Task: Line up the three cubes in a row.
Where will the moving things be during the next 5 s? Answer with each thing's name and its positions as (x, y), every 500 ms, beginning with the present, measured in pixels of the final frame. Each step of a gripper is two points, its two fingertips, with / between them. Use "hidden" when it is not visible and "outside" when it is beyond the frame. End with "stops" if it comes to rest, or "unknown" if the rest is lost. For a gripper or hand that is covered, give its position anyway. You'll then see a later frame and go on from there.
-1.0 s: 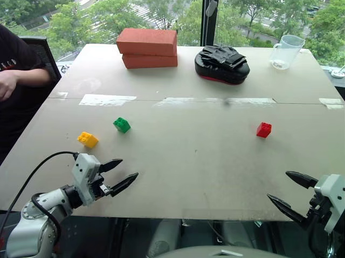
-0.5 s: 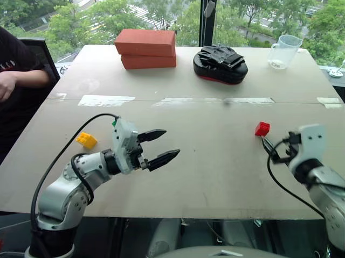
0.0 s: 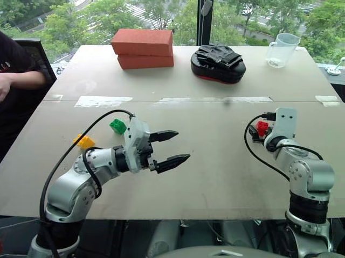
red toy block: (263, 130) (250, 125) (211, 140) (209, 137) (211, 137) stops
green toy block: (118, 126) (118, 126) (118, 126) (118, 126) (118, 126) (118, 126) (118, 126) (123, 126) (145, 129) (167, 132) (184, 134)
left gripper: (179, 133)/(190, 155) (176, 134)/(187, 155) (162, 144)/(172, 164) (157, 148)/(168, 169) (144, 139)/(158, 153) (120, 120)/(141, 125) (109, 111)/(130, 119) (123, 123)/(132, 128) (146, 125)/(152, 133) (169, 128)/(173, 138) (187, 130)/(189, 142)
right gripper: (250, 126)/(275, 125) (242, 125)/(254, 120) (207, 147)/(209, 133) (206, 144)/(206, 130) (205, 147)/(206, 126) (201, 141)/(210, 115) (209, 160)/(219, 127) (215, 164)/(225, 131) (223, 168)/(236, 137) (231, 172)/(246, 143) (237, 176)/(254, 147)

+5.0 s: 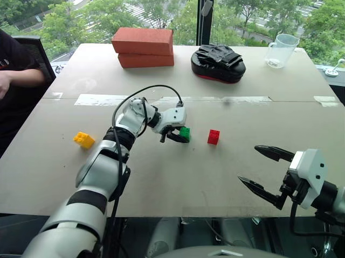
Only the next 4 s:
yellow toy block: (83, 142) (83, 142) (83, 142) (88, 141) (112, 135) (136, 129) (154, 128) (154, 135) (154, 135)
left gripper: (187, 130)/(189, 142) (176, 124)/(177, 141) (112, 116)/(126, 128) (69, 126)/(88, 132) (101, 125)/(113, 132) (133, 123)/(139, 131) (155, 123)/(156, 133) (155, 130)/(155, 139) (156, 130)/(155, 140)
right gripper: (237, 176)/(254, 147) (236, 171)/(250, 142) (227, 157)/(233, 125) (217, 152)/(218, 119) (222, 150)/(225, 119) (227, 149)/(232, 118) (236, 149)/(243, 119) (241, 153)/(247, 121) (241, 153)/(247, 121)

